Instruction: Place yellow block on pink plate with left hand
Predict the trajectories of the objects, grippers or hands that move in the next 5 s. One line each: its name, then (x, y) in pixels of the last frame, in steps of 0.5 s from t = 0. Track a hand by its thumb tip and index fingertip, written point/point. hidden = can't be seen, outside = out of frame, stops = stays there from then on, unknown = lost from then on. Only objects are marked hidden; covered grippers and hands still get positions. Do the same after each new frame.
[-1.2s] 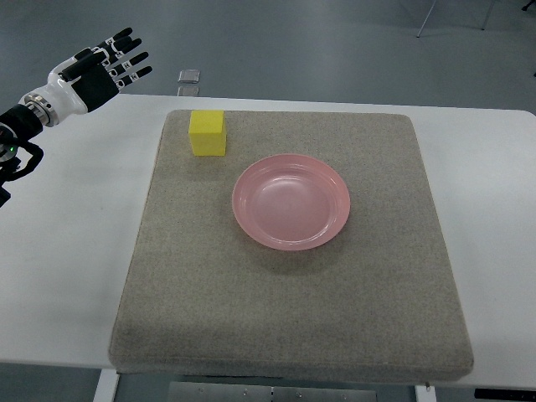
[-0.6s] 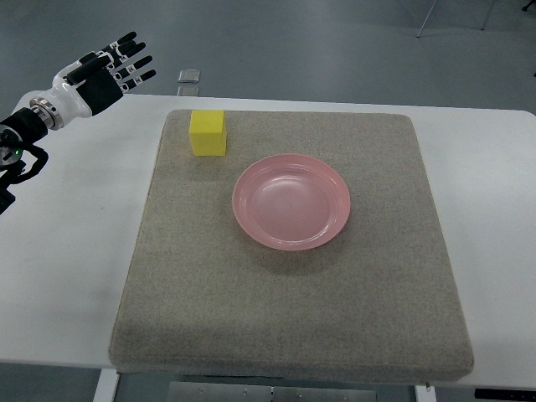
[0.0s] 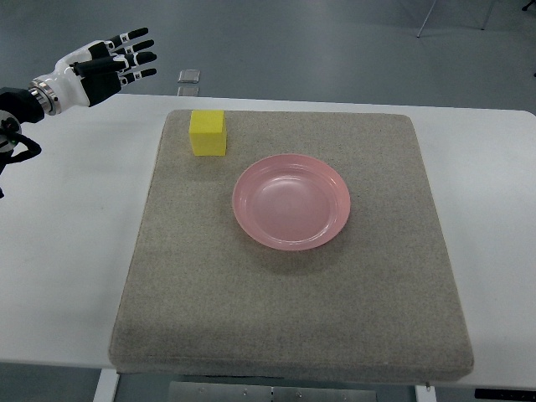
yellow block: (208, 132) (208, 132) (208, 132) (208, 132) (208, 132) (208, 133) (209, 128) (233, 144) (268, 168) (285, 183) (293, 194)
black and white robot hand: (155, 57)/(147, 30) (174, 86)/(179, 40) (189, 111)/(203, 55) (199, 131)/(218, 78) (209, 152)/(232, 100) (207, 150)/(227, 113) (209, 140)/(224, 108) (229, 156)/(252, 125) (260, 181)/(294, 152) (276, 196)/(311, 169) (276, 205)/(322, 170)

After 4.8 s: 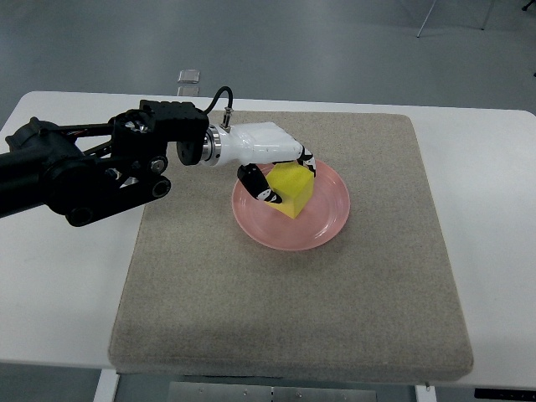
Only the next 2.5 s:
yellow block: (290, 189) (297, 199) stops
black and white robot hand: (281, 201)/(315, 175) (271, 209)/(330, 164) (237, 179)/(285, 117) (211, 104)/(213, 45) (188, 68)/(177, 21) (147, 42)/(147, 15)

